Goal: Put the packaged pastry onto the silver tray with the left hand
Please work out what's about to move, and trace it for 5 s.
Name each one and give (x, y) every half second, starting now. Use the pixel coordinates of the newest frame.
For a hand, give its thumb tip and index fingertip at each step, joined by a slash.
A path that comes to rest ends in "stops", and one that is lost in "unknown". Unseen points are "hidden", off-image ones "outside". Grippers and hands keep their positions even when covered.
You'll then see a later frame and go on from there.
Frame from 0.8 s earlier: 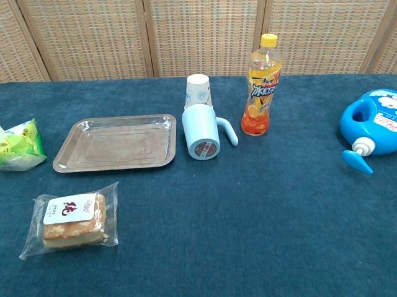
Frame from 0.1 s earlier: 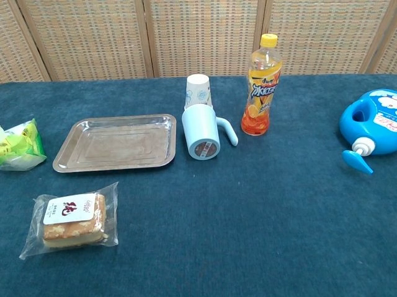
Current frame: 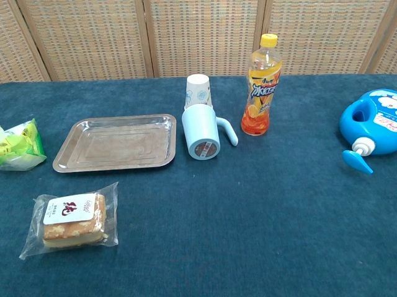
packaged pastry in clear wrapper: (73, 221) (73, 221) (73, 221) (73, 221) (73, 221) (71, 223) (59, 228) (24, 187) (32, 127) (57, 112) (108, 138)
left robot hand: outside (0, 172)/(13, 98) (9, 190)/(39, 116) (42, 223)/(81, 149) (65, 234)/(102, 172) (71, 231)/(103, 186) (65, 224)/(90, 199) (29, 181)/(55, 160) (38, 122)/(61, 105) (62, 106)/(79, 90) (72, 119)/(94, 67)

